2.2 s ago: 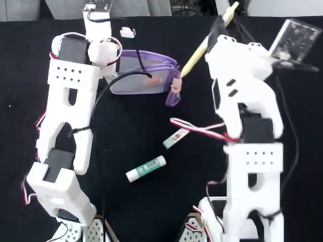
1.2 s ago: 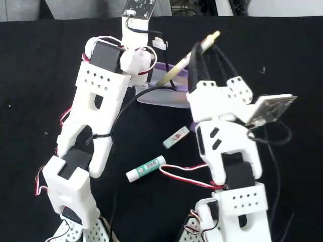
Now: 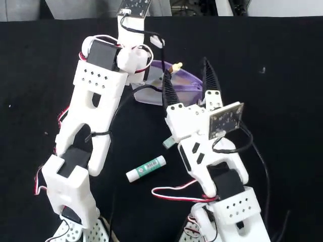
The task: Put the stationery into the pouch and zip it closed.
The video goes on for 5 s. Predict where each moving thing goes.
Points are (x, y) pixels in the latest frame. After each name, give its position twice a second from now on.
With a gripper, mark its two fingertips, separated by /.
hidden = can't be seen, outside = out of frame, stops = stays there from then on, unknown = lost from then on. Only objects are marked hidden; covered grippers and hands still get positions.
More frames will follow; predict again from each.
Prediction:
purple mesh zipper pouch: (169, 84) (168, 83) (146, 75) (130, 70) (125, 67) (123, 65) (122, 65) (124, 65) (125, 65) (132, 65) (156, 67)
yellow pen: (159, 82) (161, 92) (141, 85) (126, 80) (122, 77) (120, 75) (119, 75) (120, 75) (121, 75) (127, 75) (151, 73)
small pale green eraser: (176, 137) (176, 137) (176, 137) (176, 137) (176, 137) (176, 137) (173, 143) (175, 120) (180, 89) (187, 63) (199, 60)
left gripper: (142, 79)/(146, 77) (139, 76)/(142, 74) (115, 68)/(118, 66) (98, 64)/(101, 61) (93, 62)/(96, 59) (91, 60)/(94, 57) (90, 60)/(93, 57) (93, 60)/(96, 57) (95, 60)/(98, 57) (104, 61)/(107, 58) (132, 66)/(135, 63)
right gripper: (167, 70)/(205, 57) (191, 89)/(240, 72) (203, 92)/(250, 84) (193, 108)/(234, 104) (181, 122)/(215, 119) (169, 129)/(197, 127) (165, 136)/(179, 134) (169, 114)/(180, 113) (174, 85)/(186, 84) (180, 59)/(193, 60) (192, 53)/(205, 52)

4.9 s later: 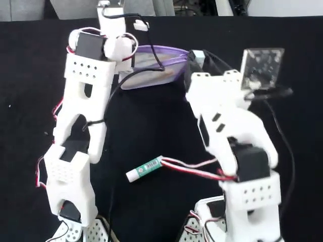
purple mesh zipper pouch: (154, 67) (167, 71) (172, 74) (171, 74) (170, 73) (173, 74) (160, 70) (151, 67) (139, 62) (133, 58) (132, 57)
yellow pen: (149, 74) (160, 72) (166, 73) (166, 73) (165, 73) (167, 74) (156, 76) (147, 74) (136, 70) (132, 67) (130, 66)
small pale green eraser: (198, 59) (204, 64) (198, 56) (192, 47) (188, 52) hidden hidden hidden hidden hidden hidden
left gripper: (129, 65)/(133, 62) (143, 70)/(146, 67) (148, 73)/(152, 69) (148, 72)/(151, 69) (146, 71)/(149, 68) (146, 71)/(150, 68) (131, 65)/(135, 62) (121, 63)/(125, 60) (108, 59)/(111, 56) (102, 57)/(105, 54) (100, 57)/(103, 54)
right gripper: (191, 51)/(204, 51) (198, 57)/(211, 55) (191, 51)/(205, 49) (186, 42)/(199, 40) (182, 48)/(194, 47) (178, 52)/(217, 49) (207, 66)/(255, 65) (186, 109)/(226, 89) (150, 155)/(170, 120) (133, 174)/(146, 140) (133, 183)/(139, 153)

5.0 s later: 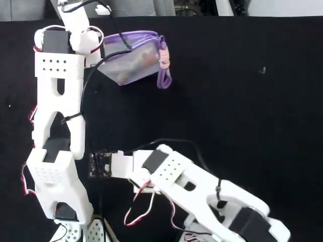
purple mesh zipper pouch: (132, 57) (129, 55) (130, 56) (139, 60) (155, 69) (172, 76) (178, 79) (177, 80) (175, 80) (173, 81) (171, 81)
yellow pen: (130, 66) (128, 64) (129, 64) (135, 69) (142, 76) hidden hidden hidden hidden hidden hidden
green and white glue stick: hidden hidden hidden hidden (188, 107) (197, 83) (213, 72) (215, 70) (206, 68) (196, 67) (192, 67)
left gripper: (100, 57)/(103, 54) (98, 56)/(101, 53) (99, 56)/(102, 53) (109, 58)/(113, 55) (128, 64)/(132, 61) (146, 72)/(150, 69) (153, 75)/(157, 72) (153, 75)/(156, 71) (151, 74)/(155, 71) stops
right gripper: (133, 183)/(139, 153) (135, 181)/(136, 163) (137, 170)/(138, 158) (152, 140)/(160, 128) (174, 100)/(190, 91) (183, 72)/(202, 65) (206, 58)/(225, 55) (213, 56)/(231, 55) (203, 53)/(221, 54) (193, 51)/(211, 52) (187, 51)/(205, 52)

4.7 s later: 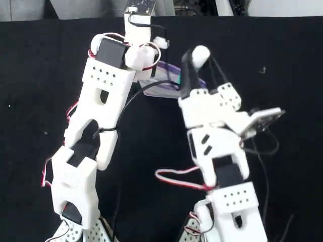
purple mesh zipper pouch: (172, 81) (171, 82) (170, 82) (165, 81) (157, 80) (157, 78) (160, 76) (163, 77) (163, 77) (161, 76) (160, 75)
green and white glue stick: (192, 66) (191, 67) (190, 68) (184, 75) (176, 86) (172, 79) (166, 72) (155, 75) (149, 75) (148, 74) (146, 73)
left gripper: (149, 74)/(153, 71) (149, 74)/(153, 71) (149, 74)/(153, 71) (145, 73)/(148, 70) (138, 71)/(142, 68) (136, 70)/(139, 67) (136, 70)/(139, 67) (135, 70)/(139, 67) (134, 70)/(138, 67) (133, 69)/(137, 66) (132, 68)/(135, 65)
right gripper: (189, 50)/(207, 51) (185, 52)/(203, 52) (182, 53)/(199, 53) (174, 60)/(188, 59) (163, 71)/(174, 68) (160, 64)/(174, 58) (175, 57)/(197, 49) (199, 57)/(230, 50) (203, 69)/(234, 61) (192, 87)/(220, 80) (182, 106)/(205, 98)

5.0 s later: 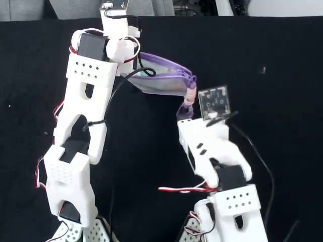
purple mesh zipper pouch: (160, 75) (160, 75) (160, 75) (161, 76) (163, 76) (163, 76) (163, 76) (162, 78) (161, 77) (159, 77) (151, 76)
green and white glue stick: (146, 73) (146, 73) (146, 73) (147, 74) (148, 75) (148, 75) (148, 75) (149, 76) (148, 74) (147, 72) (144, 65)
left gripper: (132, 68)/(135, 65) (132, 68)/(135, 65) (132, 68)/(135, 65) (133, 69)/(137, 66) (134, 70)/(138, 67) (134, 70)/(138, 67) (135, 70)/(138, 67) (134, 69)/(140, 66) (124, 66)/(142, 59) (114, 63)/(145, 52) (95, 86)/(131, 79)
right gripper: (182, 106)/(205, 98) (180, 103)/(199, 98) (183, 99)/(203, 95) (184, 98)/(204, 93) (185, 96)/(204, 91) (187, 89)/(204, 86) (191, 90)/(204, 89) (188, 92)/(199, 90) (185, 88)/(197, 85) (183, 83)/(195, 80) (163, 68)/(175, 63)

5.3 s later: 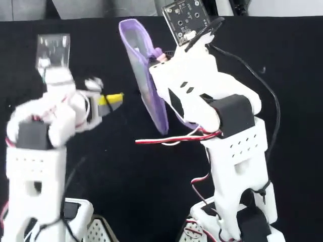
purple mesh zipper pouch: (146, 76) (139, 83) (133, 89) (131, 95) (133, 101) (131, 109) (132, 107) (133, 106) (140, 100) (150, 93) (146, 97)
green and white glue stick: (142, 60) (133, 70) (127, 76) hidden hidden (137, 103) (137, 101) (138, 103) (139, 103) hidden hidden
left gripper: (84, 100)/(123, 96) (100, 103)/(142, 111) (109, 98)/(148, 112) (115, 97)/(141, 106) (121, 103)/(132, 102) (119, 109)/(128, 109) (120, 109)/(128, 111) (120, 109)/(128, 110) (116, 111)/(131, 113) (105, 112)/(130, 114) (90, 109)/(115, 107)
right gripper: (151, 58)/(163, 53) (138, 71)/(150, 65) (129, 82)/(141, 74) (128, 83)/(140, 74) (131, 79)/(141, 68) (135, 71)/(144, 58) (143, 43)/(152, 32) (152, 30)/(160, 22) (164, 27)/(172, 20) (172, 27)/(182, 20) (151, 36)/(161, 27)

